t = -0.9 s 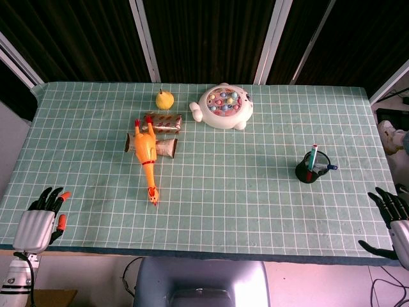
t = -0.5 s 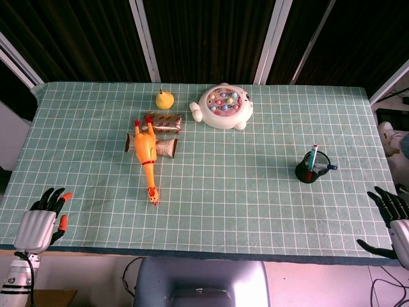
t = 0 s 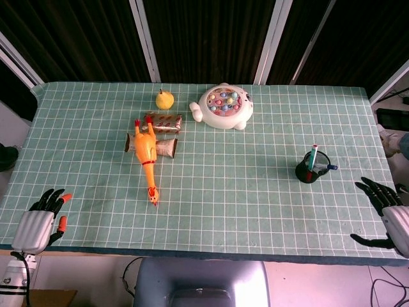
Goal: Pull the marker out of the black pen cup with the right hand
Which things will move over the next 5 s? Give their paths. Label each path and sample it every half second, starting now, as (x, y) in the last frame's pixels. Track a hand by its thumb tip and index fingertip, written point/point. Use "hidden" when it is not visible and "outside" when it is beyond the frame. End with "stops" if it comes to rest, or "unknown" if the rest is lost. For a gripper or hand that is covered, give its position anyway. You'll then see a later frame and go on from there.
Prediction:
green marker with red cap: (312, 162) (312, 162) (312, 162) (312, 162) (312, 162) (312, 162) (312, 162) (312, 162) (312, 162) (313, 161) (304, 152)
right robot hand: (351, 235)/(355, 183) (330, 207)/(329, 156) (320, 177)/(317, 135) (314, 160)/(314, 134) (316, 154)/(319, 136) (315, 153)/(317, 139) (311, 154)/(313, 142) (310, 153)/(311, 145) (311, 152)/(312, 146) (311, 150)/(311, 145) (297, 143)/(295, 139)

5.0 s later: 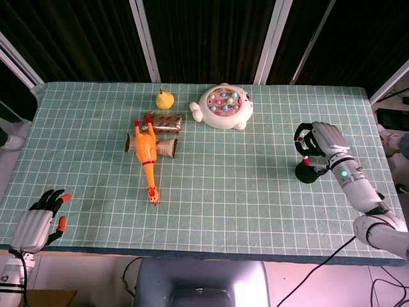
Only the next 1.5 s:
green marker with red cap: (304, 152) (279, 154) hidden (262, 151)
right robot hand: (297, 143)/(295, 139) (269, 149)/(269, 144) (265, 158)/(257, 144) (263, 166)/(253, 138)

